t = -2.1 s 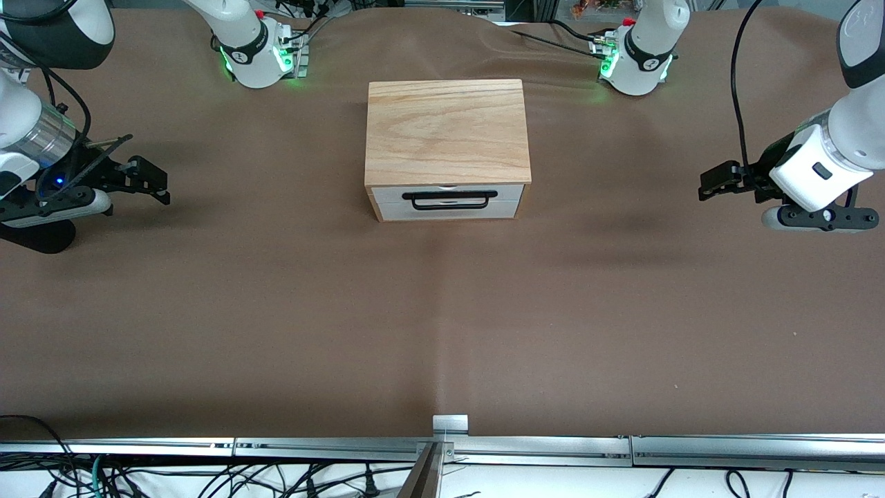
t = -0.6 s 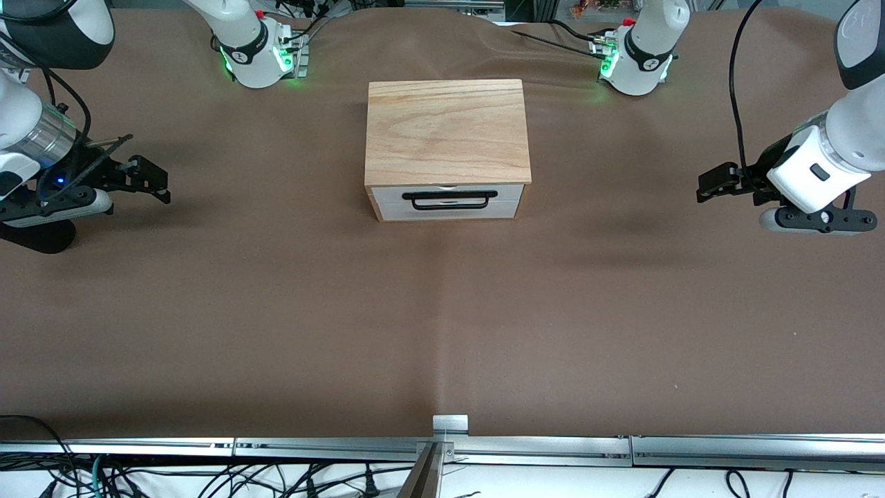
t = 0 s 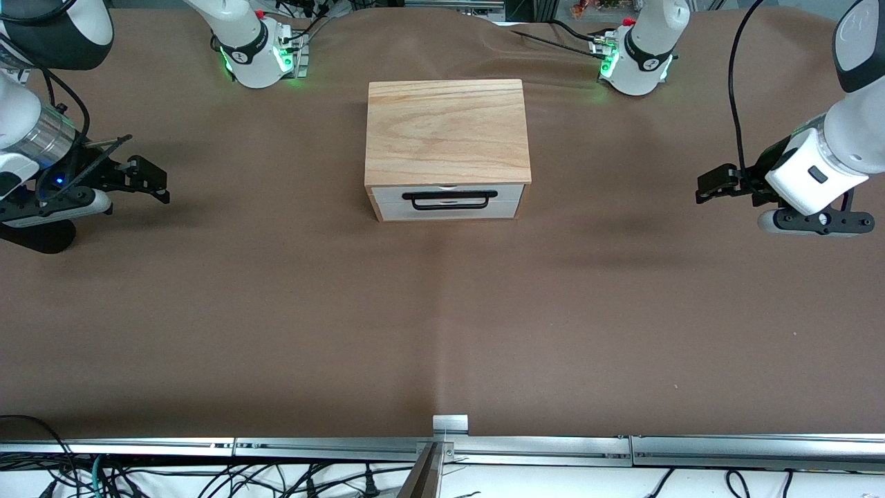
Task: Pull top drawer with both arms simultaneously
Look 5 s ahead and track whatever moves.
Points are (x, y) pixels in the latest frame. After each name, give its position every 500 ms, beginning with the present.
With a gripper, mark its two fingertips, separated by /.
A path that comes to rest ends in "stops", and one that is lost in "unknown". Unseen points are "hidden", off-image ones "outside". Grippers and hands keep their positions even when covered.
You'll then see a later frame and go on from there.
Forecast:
robot's left gripper: (699, 197)/(751, 200) (697, 198)/(748, 201) (658, 207)/(706, 213) (604, 221)/(645, 228) (559, 225)/(592, 236) (528, 226)/(545, 242) (511, 217)/(516, 232) (493, 204)/(494, 219) (484, 201)/(486, 214) (477, 201)/(478, 209) (476, 202)/(477, 208)
robot's right gripper: (115, 210)/(165, 200) (102, 210)/(153, 201) (99, 210)/(150, 201) (107, 211)/(157, 201) (164, 224)/(206, 206) (258, 226)/(292, 203) (314, 225)/(341, 203) (354, 234)/(373, 213) (390, 222)/(407, 203) (410, 207)/(427, 190) (419, 203)/(429, 192)

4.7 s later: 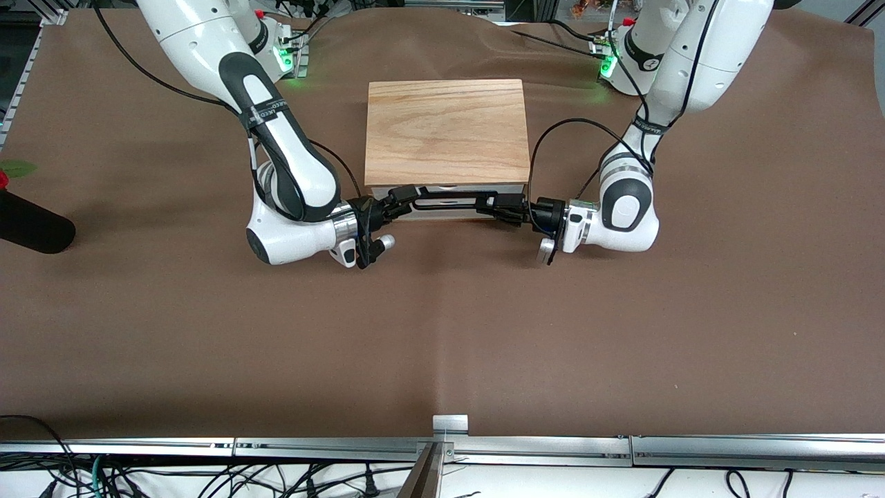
wooden drawer with white front and black handle: (447, 149) (447, 149) (447, 149) (447, 150) (447, 155) (446, 166) (446, 181) (445, 196) (445, 210) (444, 220) (444, 225)
robot's left gripper: (476, 201)/(477, 208) (476, 202)/(477, 208) (477, 206)/(478, 209) (477, 207)/(477, 210) (476, 210)/(476, 213) (475, 226)/(476, 229) (475, 241)/(475, 244) (475, 259)/(475, 262) (475, 271)/(475, 273) (474, 285)/(475, 287) (489, 294)/(490, 300)
robot's right gripper: (412, 206)/(427, 191) (423, 202)/(430, 194) (424, 202)/(429, 195) (424, 203)/(429, 195) (423, 205)/(428, 198) (421, 221)/(426, 213) (419, 236)/(423, 230) (415, 252)/(417, 249) (414, 263)/(416, 260) (412, 276)/(415, 273) (402, 285)/(407, 280)

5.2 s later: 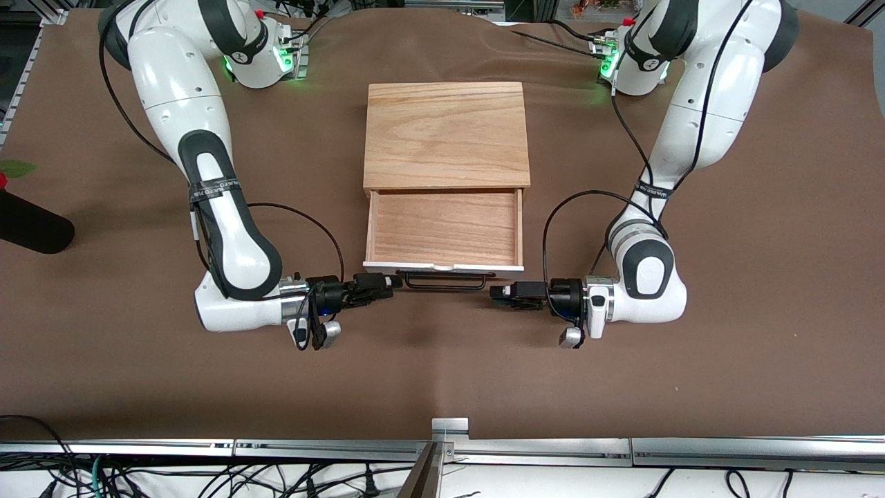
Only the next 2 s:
robot's left gripper: (490, 292)/(492, 300) (504, 290)/(511, 301) (553, 281)/(575, 301) (627, 278)/(662, 306) (698, 282)/(750, 303)
robot's right gripper: (395, 290)/(403, 281) (369, 304)/(383, 286) (278, 303)/(303, 279) (143, 240)/(186, 220) (107, 197)/(156, 181)

